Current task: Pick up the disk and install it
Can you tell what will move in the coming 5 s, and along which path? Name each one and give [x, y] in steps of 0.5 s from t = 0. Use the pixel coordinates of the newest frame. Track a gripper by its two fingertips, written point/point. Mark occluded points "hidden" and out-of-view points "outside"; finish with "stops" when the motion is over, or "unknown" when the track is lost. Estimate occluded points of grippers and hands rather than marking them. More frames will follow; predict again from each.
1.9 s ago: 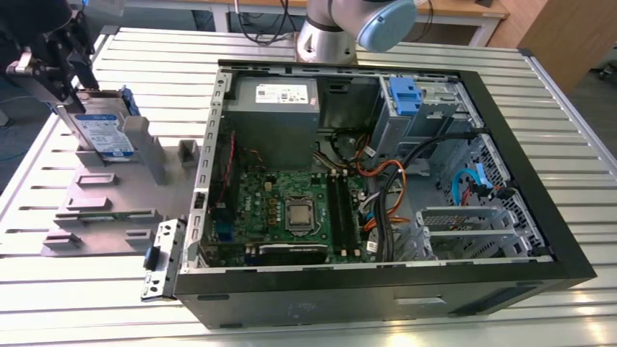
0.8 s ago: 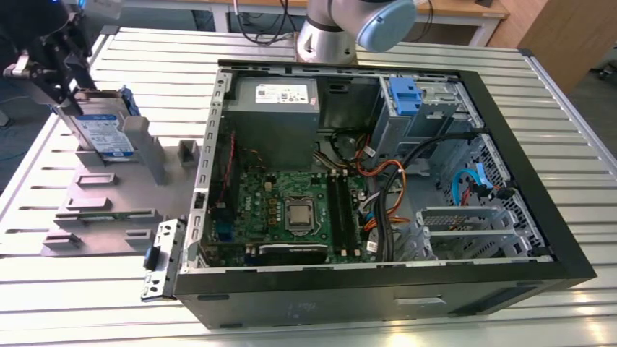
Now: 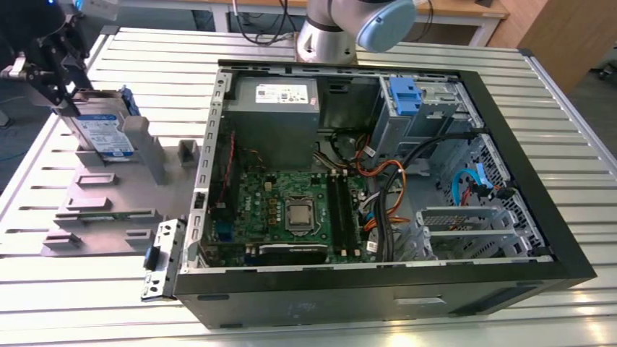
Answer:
gripper: [97, 109]/[85, 132] [95, 110]/[84, 133] [95, 112]/[84, 134] [96, 114]/[86, 136] [96, 115]/[86, 138] [96, 117]/[86, 140] [96, 119]/[87, 142] [97, 120]/[87, 143] [97, 120]/[88, 143] [97, 120]/[88, 143] [96, 125]/[90, 139]

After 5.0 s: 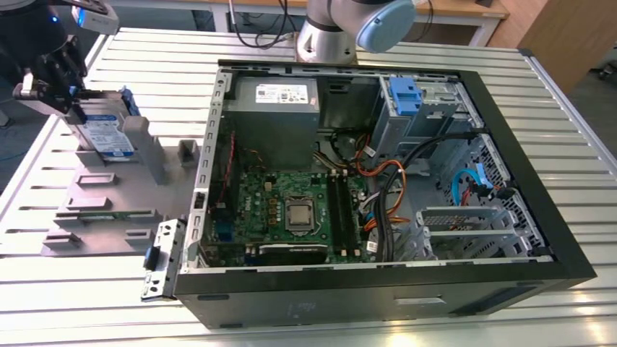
hard disk in blue caddy: [101, 126] [101, 126] [101, 126] [101, 126] [100, 124] [99, 122] [99, 121] [97, 118] [95, 114] [93, 110] [91, 106]
gripper: [96, 125]/[90, 139] [96, 126]/[91, 139] [96, 126]/[91, 139] [95, 125]/[90, 138] [95, 125]/[90, 137] [93, 123]/[88, 135] [92, 121]/[87, 133] [92, 120]/[87, 133] [92, 120]/[86, 133] [82, 105]/[77, 118] [81, 104]/[75, 116]

